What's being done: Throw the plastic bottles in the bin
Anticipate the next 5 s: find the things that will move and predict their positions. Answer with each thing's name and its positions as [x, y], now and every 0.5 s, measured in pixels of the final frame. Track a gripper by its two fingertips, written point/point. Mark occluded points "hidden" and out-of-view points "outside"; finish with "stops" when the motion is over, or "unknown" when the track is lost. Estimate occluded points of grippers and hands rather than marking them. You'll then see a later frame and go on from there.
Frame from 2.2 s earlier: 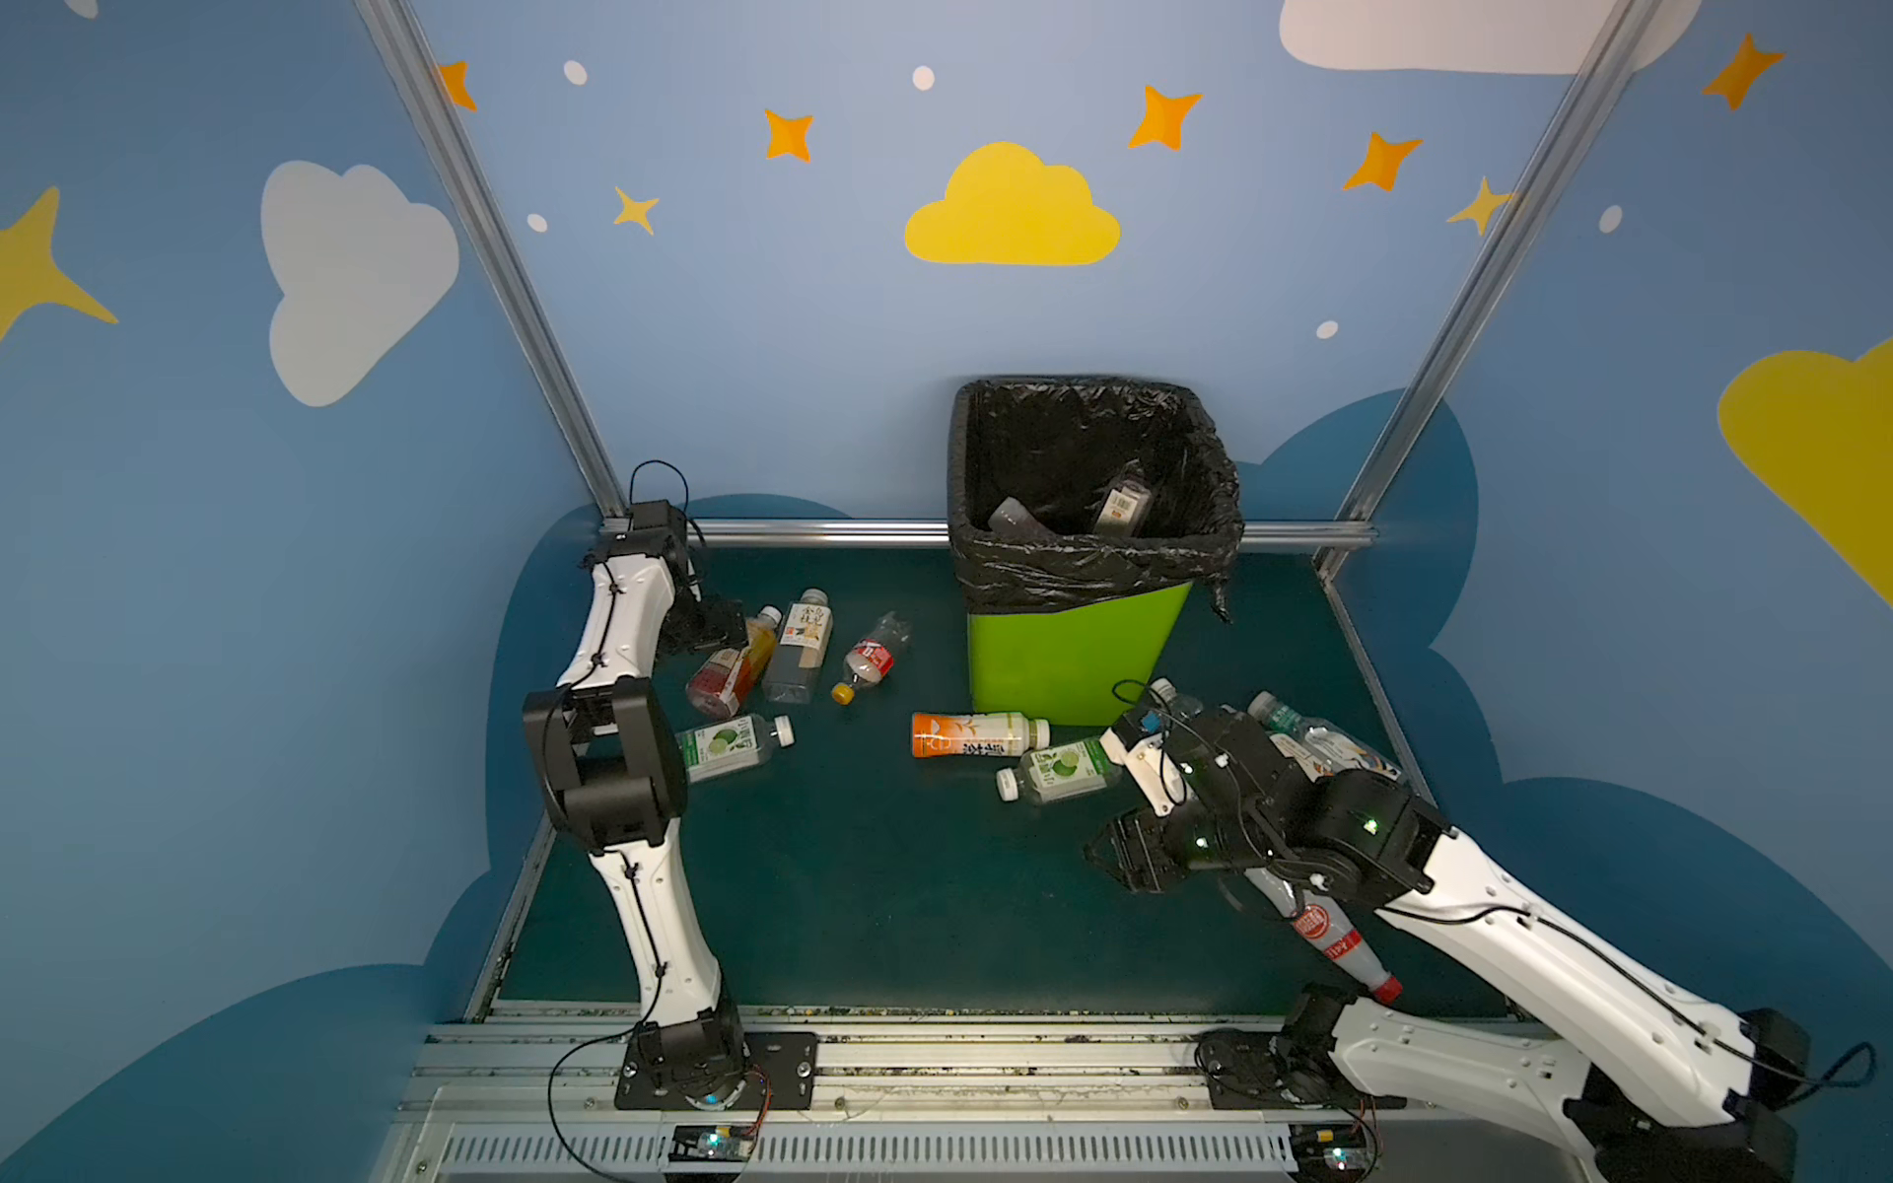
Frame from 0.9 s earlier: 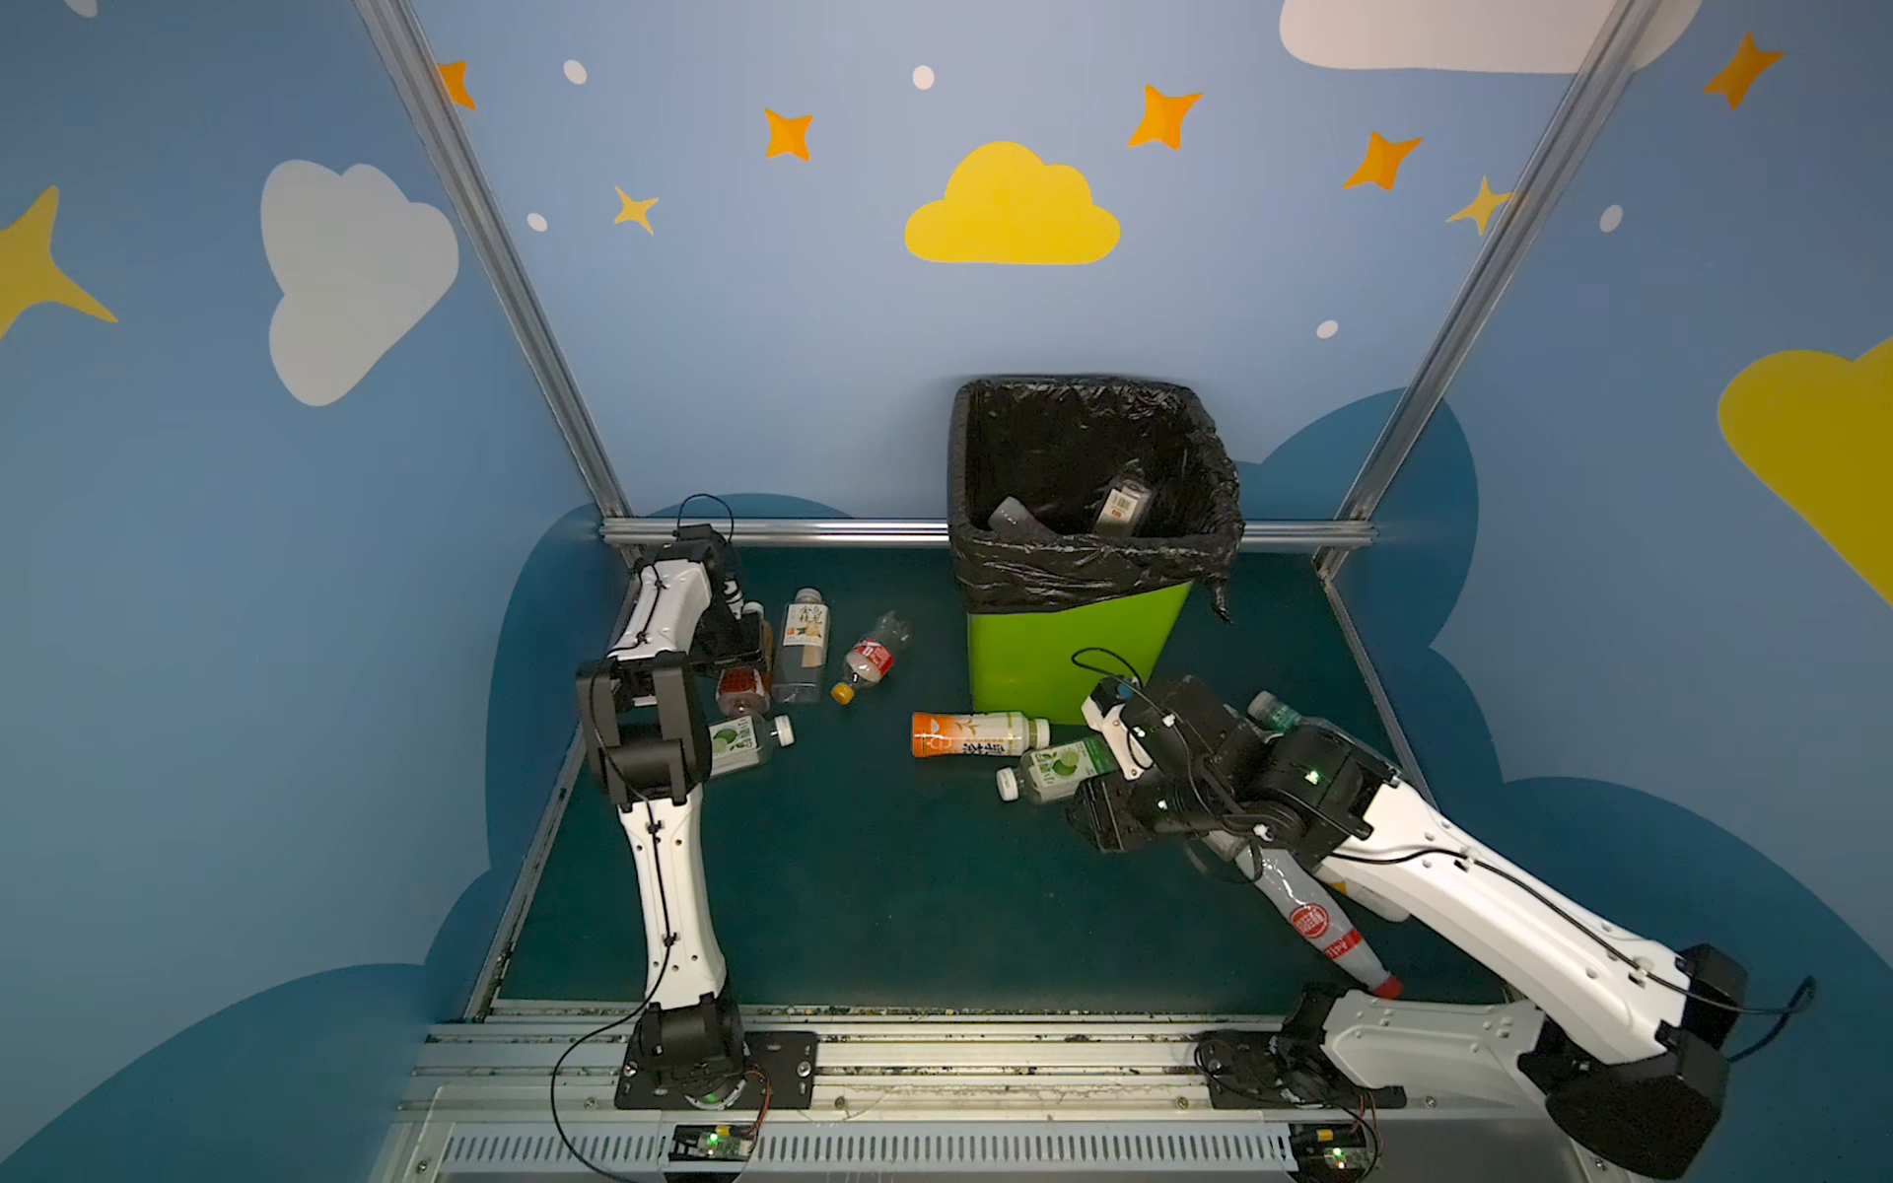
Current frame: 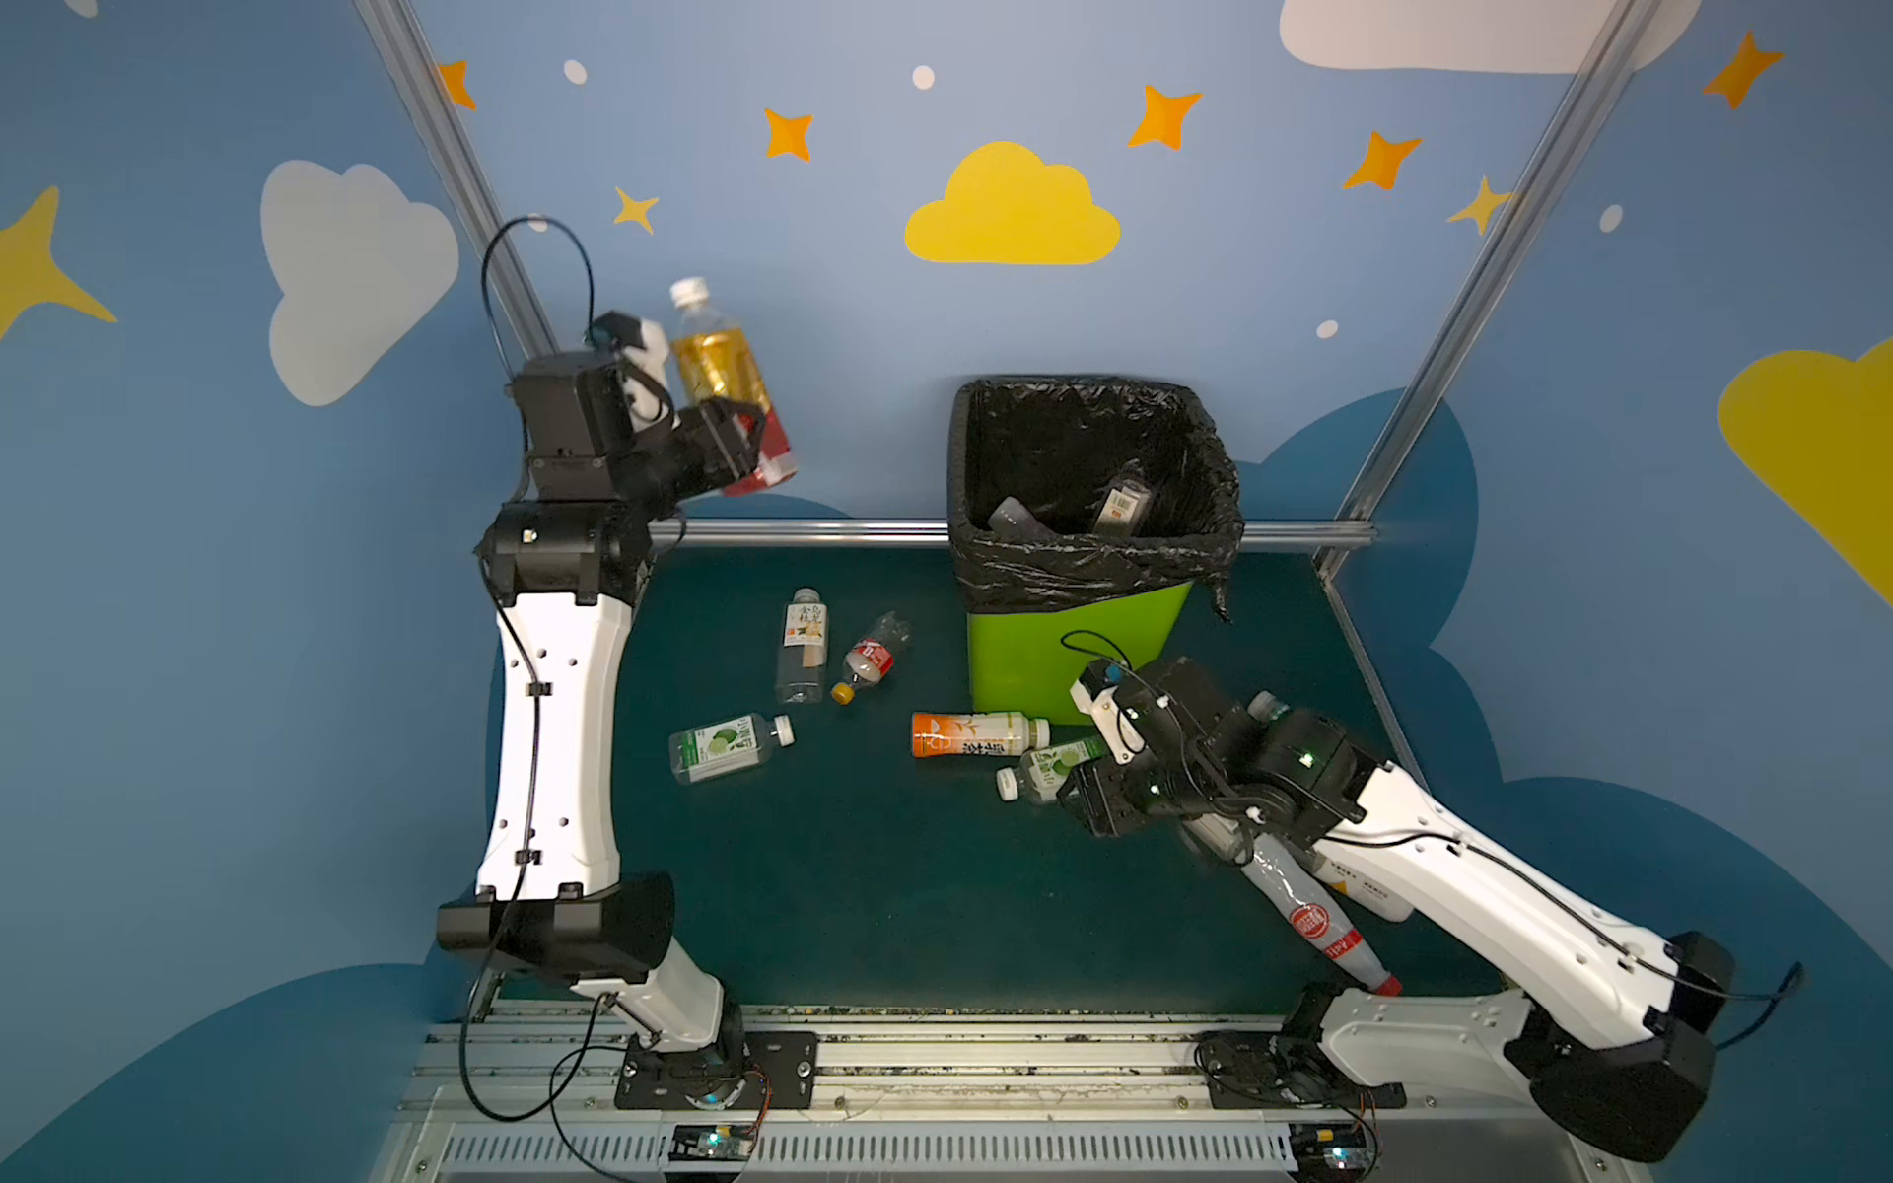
amber bottle with red label: [728, 390] [1038, 518] hidden hidden hidden hidden hidden hidden hidden hidden hidden
robot's left gripper: [717, 430]/[758, 414] [922, 422]/[986, 407] [747, 525]/[840, 517] [786, 817]/[860, 789] [786, 839]/[857, 808] [783, 838]/[856, 806] [772, 833]/[847, 802] [771, 828]/[846, 799] [765, 836]/[839, 805] stops
robot's right gripper: [1061, 797]/[1104, 781] [1076, 795]/[1118, 776] [1097, 799]/[1143, 775] [1071, 818]/[1114, 766] [1063, 806]/[1091, 749] [1043, 788]/[1064, 734] [1040, 788]/[1061, 739] [1038, 803]/[1061, 758] [1023, 852]/[1049, 808] [1081, 759]/[1140, 742] [1068, 774]/[1126, 765]

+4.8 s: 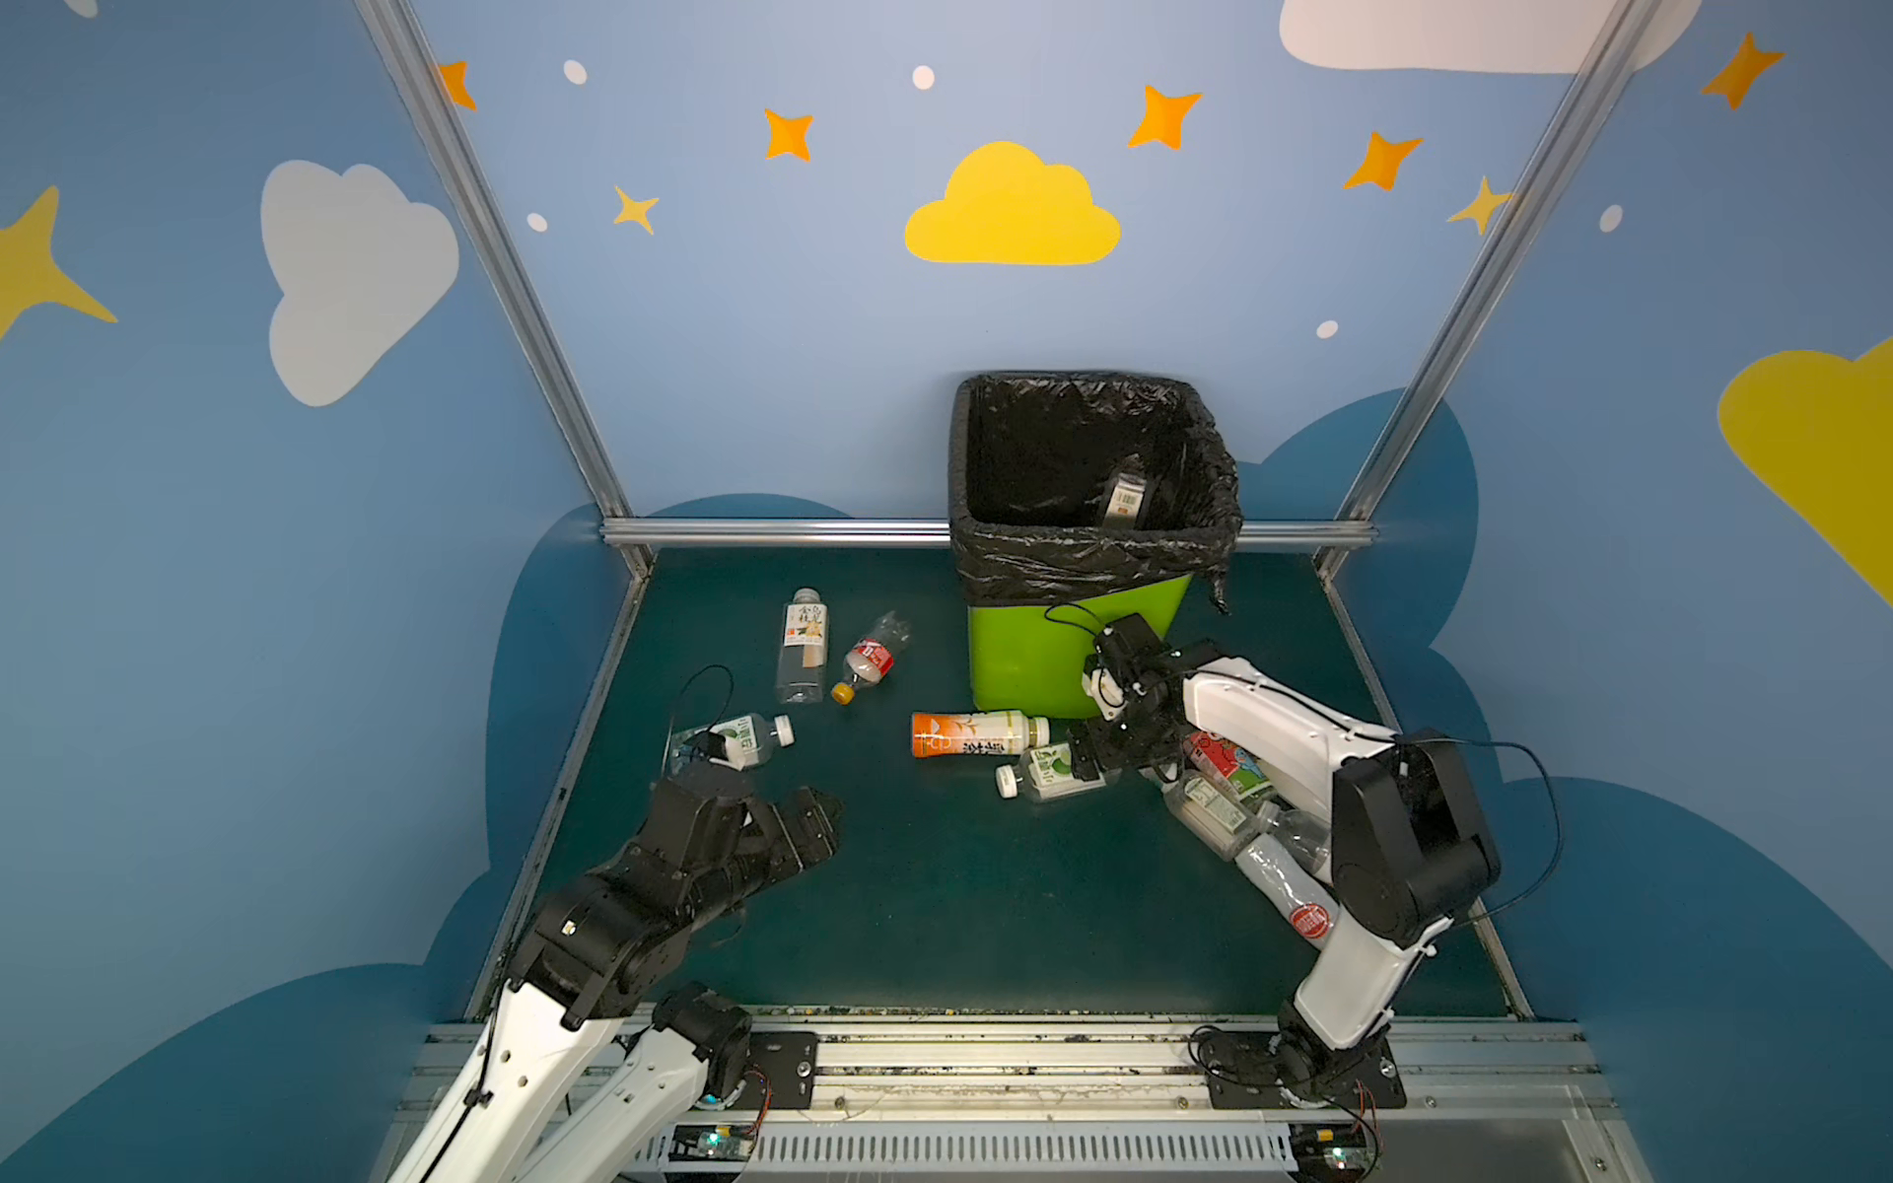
square bottle with lime label: [1062, 772] [1050, 775] [1021, 787] [1021, 789] [1021, 792] [995, 810] [1050, 551] [1088, 428] [1068, 506] stops
robot's left gripper: [768, 841]/[840, 806] [764, 848]/[836, 812] [773, 841]/[846, 806] [776, 837]/[849, 802] [765, 843]/[839, 807] [756, 847]/[831, 813] [737, 783]/[820, 754] [741, 732]/[830, 710] [716, 790]/[799, 757] [698, 751]/[775, 720] [746, 687]/[808, 661]
robot's right gripper: [1077, 771]/[1136, 759] [1056, 794]/[1110, 789] [999, 844]/[1039, 821] [1026, 813]/[1068, 769] [1022, 817]/[1055, 776] [1021, 833]/[1044, 800] [981, 703]/[1011, 644] [1085, 489]/[1160, 470] [1190, 656]/[1244, 635] [1084, 829]/[1127, 807] [1073, 828]/[1115, 810]

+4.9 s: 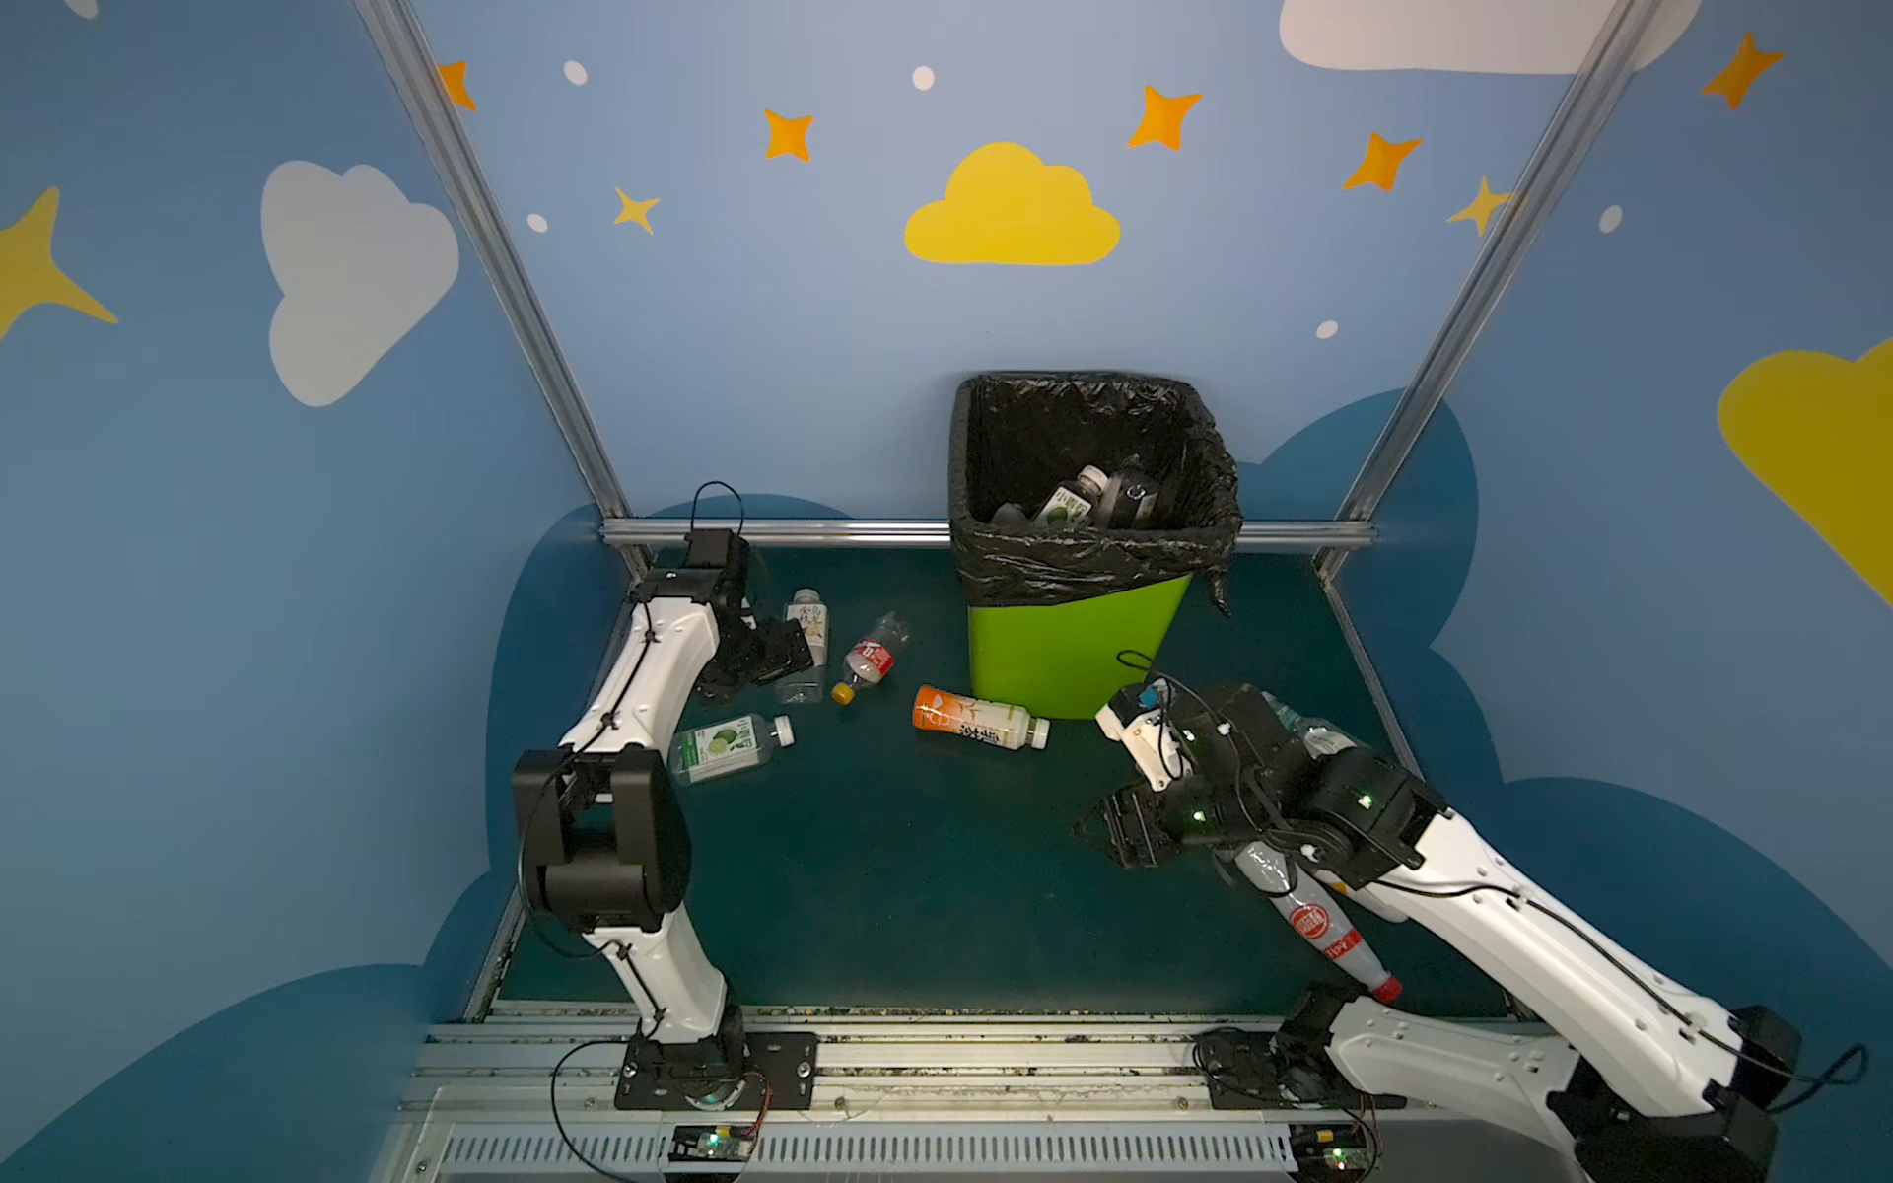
clear tea bottle with white label: [801, 648] [801, 648] [801, 648] [801, 648] [794, 616] [920, 396] [1037, 393] [1059, 512] hidden hidden hidden
robot's left gripper: [737, 694]/[804, 666] [767, 668]/[825, 649] [773, 654]/[824, 642] [780, 656]/[815, 649] [737, 654]/[773, 641] [880, 438]/[932, 436] [915, 458]/[988, 449] [843, 598]/[923, 594] [815, 747]/[890, 732] [810, 769]/[885, 754] [790, 776]/[869, 768]
robot's right gripper: [1074, 829]/[1115, 811] [1061, 808]/[1106, 793] [1057, 798]/[1103, 786] [1060, 794]/[1107, 784] [1056, 789]/[1103, 780] [1035, 778]/[1082, 765] [1074, 781]/[1123, 770] [1180, 744]/[1247, 749] [1223, 811]/[1295, 829] [1244, 848]/[1319, 876] [1238, 862]/[1310, 888]

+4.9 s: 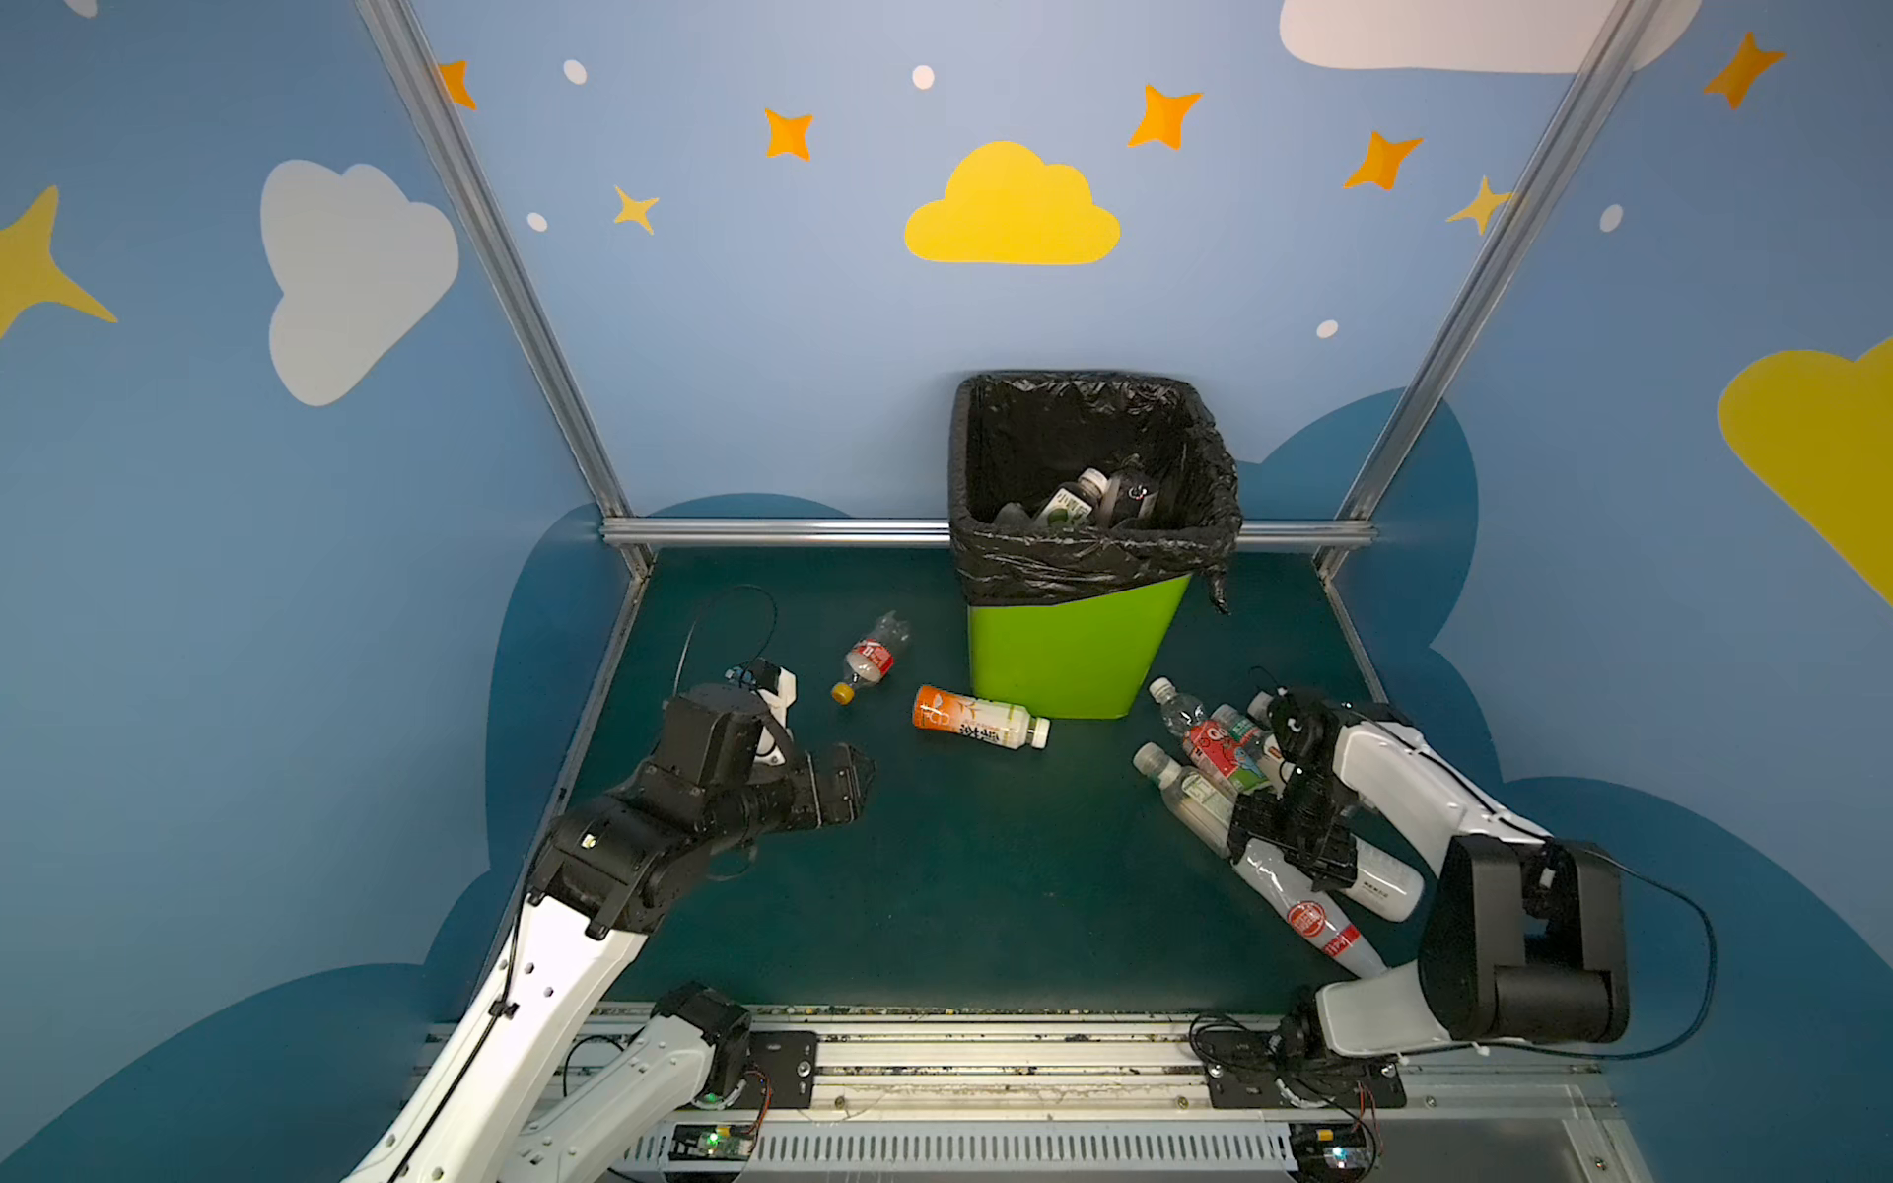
clear bottle with green neck band: [1195, 801] [1192, 799] [1181, 796] [1186, 799] [1186, 801] [1192, 778] [1230, 474] [1124, 432] [1000, 514] stops
clear bottle with red cap: [1313, 914] [1304, 917] [1302, 925] [1281, 923] stops
white bottle with yellow mark: [1343, 864] [1349, 864] [1346, 866] [1337, 878] [1307, 890] stops
robot's left gripper: [794, 776]/[873, 767] [784, 777]/[864, 770] [783, 779]/[863, 770] [775, 781]/[854, 768] [768, 789]/[847, 772] [760, 797]/[840, 777] [775, 786]/[856, 769] [764, 783]/[846, 765] [745, 804]/[830, 781] [706, 826]/[760, 759] [700, 795]/[727, 721]
robot's right gripper: [1239, 861]/[1311, 888] [1229, 882]/[1295, 900] [1161, 849]/[1217, 871] [1169, 797]/[1227, 813] [1163, 810]/[1217, 815] [1180, 797]/[1213, 800] [1247, 608]/[1284, 615] [1146, 497]/[1213, 509] [1276, 572]/[1350, 572] [1139, 737]/[1192, 728] [1112, 744]/[1161, 729]

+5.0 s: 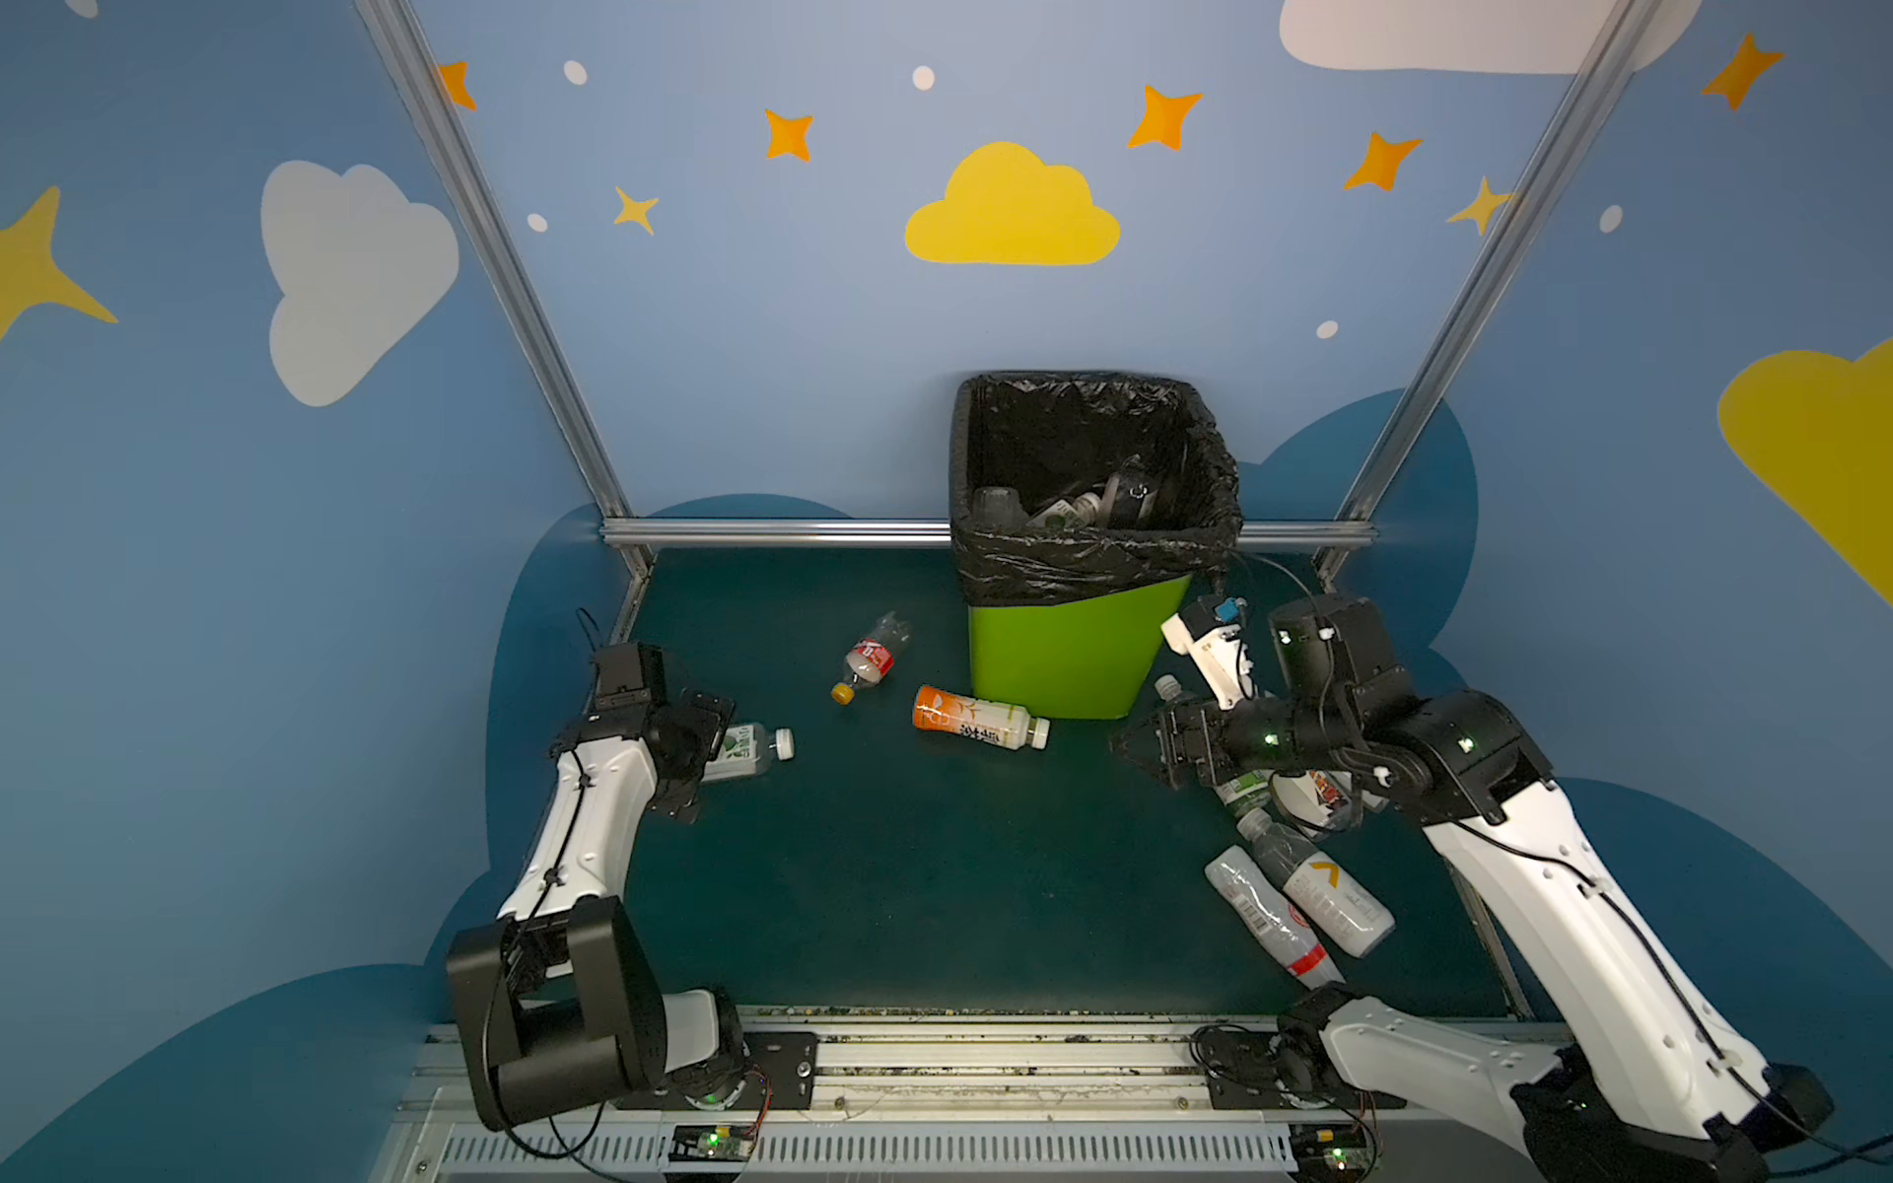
robot's left gripper: [701, 794]/[726, 720] [713, 773]/[736, 703] [721, 785]/[745, 718] [721, 775]/[746, 713] [724, 766]/[749, 717] [708, 737]/[736, 691] [695, 720]/[728, 668] [710, 736]/[742, 686] stops
robot's right gripper: [1112, 744]/[1162, 729] [1112, 734]/[1163, 713] [1120, 725]/[1174, 705] [1128, 718]/[1185, 700] [1132, 712]/[1190, 698] [1141, 708]/[1201, 698] [1141, 702]/[1202, 696] [1147, 693]/[1209, 689] [1152, 681]/[1212, 681] stops

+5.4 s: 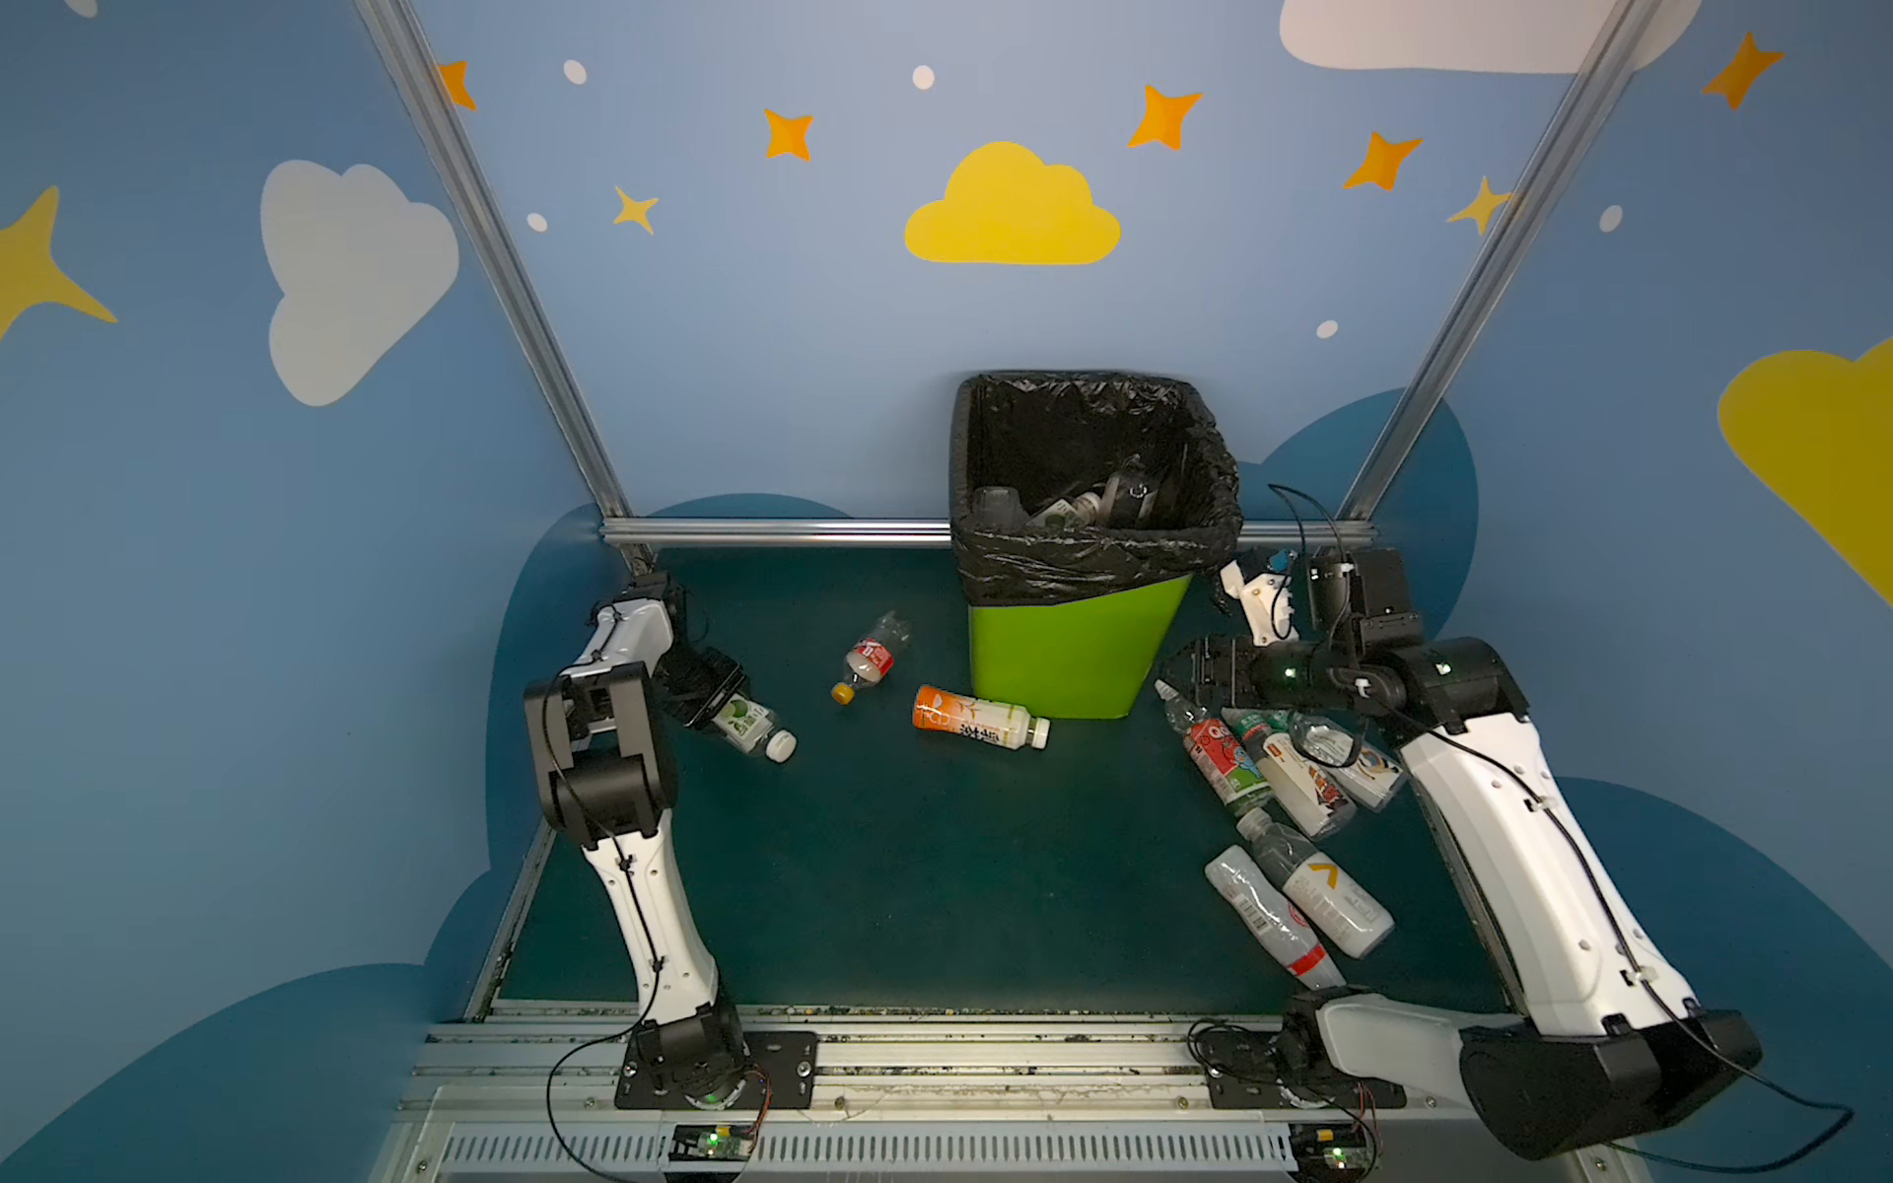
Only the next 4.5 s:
square bottle with lime label: [739, 719] [792, 582] [884, 463] [1060, 458] [1097, 497] stops
bottle with red and green label: [1213, 745] [1213, 745] [1213, 745] [1213, 745] [1213, 745] [1213, 745] [1213, 745] [1211, 747] [1202, 749] [1256, 704]
robot's left gripper: [725, 730]/[746, 704] [711, 697]/[735, 668] [860, 377]/[904, 341] [914, 453]/[988, 420] [758, 660]/[846, 642] [782, 796]/[859, 771] [767, 801]/[846, 776] [755, 807]/[834, 778] stops
robot's right gripper: [1161, 670]/[1217, 673] [1162, 667]/[1219, 671] [1155, 646]/[1210, 653] [1173, 669]/[1230, 675] [1225, 715]/[1292, 730] [1202, 751]/[1265, 764] [1194, 748]/[1257, 757] [1181, 749]/[1240, 758] [1181, 748]/[1215, 756] [1231, 703]/[1263, 717]

